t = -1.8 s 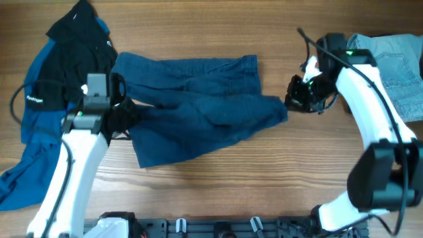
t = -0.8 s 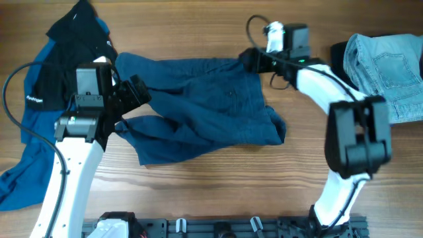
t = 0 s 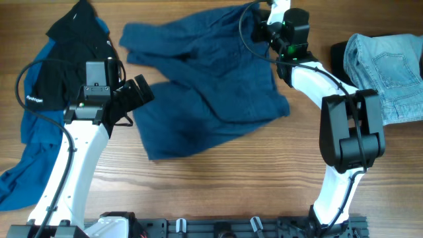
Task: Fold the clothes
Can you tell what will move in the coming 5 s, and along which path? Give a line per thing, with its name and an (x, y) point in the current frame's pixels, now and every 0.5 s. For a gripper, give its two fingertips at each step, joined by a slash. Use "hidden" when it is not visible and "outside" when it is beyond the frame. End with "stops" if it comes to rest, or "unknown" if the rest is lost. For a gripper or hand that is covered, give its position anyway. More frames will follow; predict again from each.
dark blue shorts: (206, 83) (221, 69) (221, 69) (220, 70) (219, 69) (216, 67) (212, 69) (211, 72) (210, 73) (209, 80) (207, 97)
robot's left gripper: (115, 100)/(145, 86) (119, 101)/(148, 88) (139, 129)/(165, 118) (162, 132)/(181, 128) (163, 121)/(163, 121) (141, 98)/(141, 98) (139, 120)/(139, 120) (135, 121)/(135, 121) (134, 120)/(134, 120) (135, 123)/(135, 123) (132, 143)/(147, 137)
robot's right gripper: (256, 9)/(256, 9) (276, 10)/(305, 13) (279, 78)/(306, 86) (284, 84)/(310, 92) (274, 106)/(295, 111) (257, 116)/(272, 116) (259, 91)/(260, 91) (248, 106)/(265, 106) (252, 129)/(262, 129) (257, 137)/(257, 137) (265, 136)/(281, 144)

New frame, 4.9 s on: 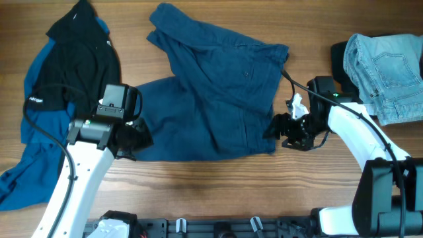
dark blue shorts: (207, 97) (207, 97) (207, 97) (207, 97) (207, 97) (207, 97) (207, 97) (196, 109) (195, 116) stops
robot's left gripper: (129, 142)/(145, 136) (138, 82)/(151, 77) (145, 41)/(169, 40) (127, 48)/(144, 43) (131, 41)/(145, 33) (139, 37)/(150, 30) (154, 36)/(154, 36) (122, 43)/(122, 43) (118, 96)/(127, 93) (105, 79)/(132, 71) (114, 62)/(141, 66)
robot's right gripper: (264, 137)/(282, 145) (266, 93)/(282, 95) (258, 60)/(280, 58) (257, 62)/(279, 60) (257, 63)/(279, 61) (257, 62)/(279, 60) (257, 65)/(279, 63) (257, 67)/(279, 65) (253, 57)/(275, 54) (246, 59)/(269, 56) (247, 60)/(269, 57)

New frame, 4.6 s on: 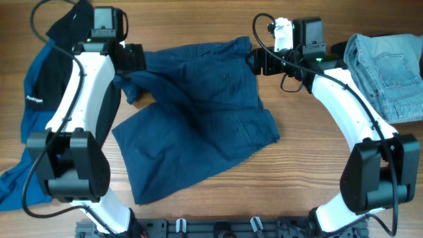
dark blue shorts: (196, 118) (196, 118) (196, 118) (196, 118) (196, 118) (196, 118) (196, 118) (196, 118) (196, 118) (200, 112) (210, 99)
robot's left gripper: (105, 64)/(135, 61) (115, 61)/(141, 65) (132, 67)/(133, 67) (122, 58)/(143, 69) (137, 66)/(153, 83) (135, 59)/(143, 67) (131, 24)/(131, 24) (121, 48)/(147, 52) (130, 57)/(165, 59) (136, 64)/(170, 64) (142, 72)/(174, 72)
robot's right gripper: (246, 59)/(269, 56) (247, 60)/(269, 57) (247, 60)/(269, 57) (247, 62)/(269, 58) (247, 63)/(270, 60) (247, 63)/(270, 60) (247, 63)/(270, 60) (241, 52)/(264, 47) (236, 52)/(253, 48) (237, 42)/(237, 42) (268, 41)/(273, 41)

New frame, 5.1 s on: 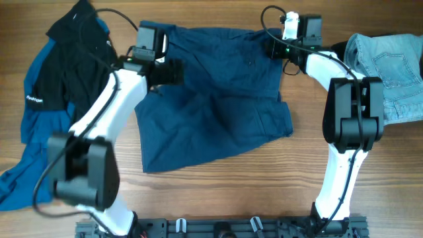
dark blue shorts: (211, 97) (211, 97) (211, 97) (209, 106) (209, 114) (209, 115) (212, 113) (218, 107) (220, 109) (216, 112) (214, 115)
robot's left gripper: (145, 70)/(176, 70) (139, 63)/(154, 58) (154, 74)/(154, 74) (138, 84)/(138, 84) (127, 103)/(144, 101) (141, 91)/(141, 91) (154, 97)/(154, 97) (160, 98)/(160, 98) (161, 116)/(161, 116) (151, 115)/(151, 115) (130, 97)/(161, 96)
robot's right gripper: (260, 43)/(277, 43) (254, 48)/(273, 48) (254, 50)/(272, 49) (255, 51)/(273, 50) (249, 55)/(265, 53) (249, 57)/(251, 56) (232, 44)/(232, 43) (261, 17)/(261, 17) (263, 16)/(263, 16) (281, 8)/(287, 8) (266, 28)/(288, 30)

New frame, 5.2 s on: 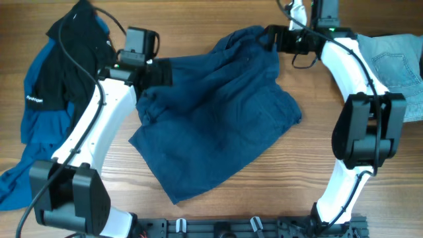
dark blue shorts: (214, 115) (214, 115) (214, 115) (214, 115) (214, 115) (214, 115) (214, 115) (214, 115) (211, 110) stops
robot's left gripper: (127, 68)/(161, 68) (133, 60)/(158, 64) (142, 46)/(142, 46) (141, 56)/(155, 57) (150, 60)/(150, 60) (140, 48)/(149, 47) (147, 63)/(164, 64) (165, 66)/(166, 66) (149, 33)/(149, 33) (127, 50)/(155, 46) (143, 84)/(176, 76)
robot's right gripper: (255, 41)/(276, 43) (251, 50)/(272, 53) (251, 50)/(273, 53) (251, 50)/(273, 52) (251, 51)/(273, 53) (252, 50)/(274, 52) (252, 51)/(274, 52) (252, 51)/(274, 53) (253, 51)/(275, 53) (269, 49)/(291, 55) (300, 66)/(330, 79)

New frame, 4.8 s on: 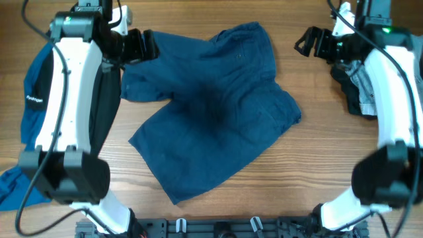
dark blue shorts: (210, 107) (210, 107) (210, 107) (210, 107) (210, 107) (211, 108) (220, 112) (226, 114) (226, 114) (228, 111) (235, 104)
robot's left gripper: (125, 62)/(157, 54) (165, 128)/(198, 119) (174, 181)/(204, 168) (180, 197)/(200, 187) (192, 195)/(192, 195) (169, 163)/(169, 163) (160, 147)/(160, 147) (157, 121)/(163, 118) (149, 116)/(167, 109) (146, 120)/(169, 110) (146, 122)/(169, 112)
robot's right gripper: (297, 47)/(324, 57) (296, 83)/(325, 95) (283, 89)/(310, 100) (281, 85)/(308, 95) (280, 103)/(303, 111) (292, 119)/(293, 119) (307, 114)/(310, 115) (302, 68)/(303, 69) (245, 54)/(246, 54) (240, 59)/(240, 58) (260, 43)/(260, 43)

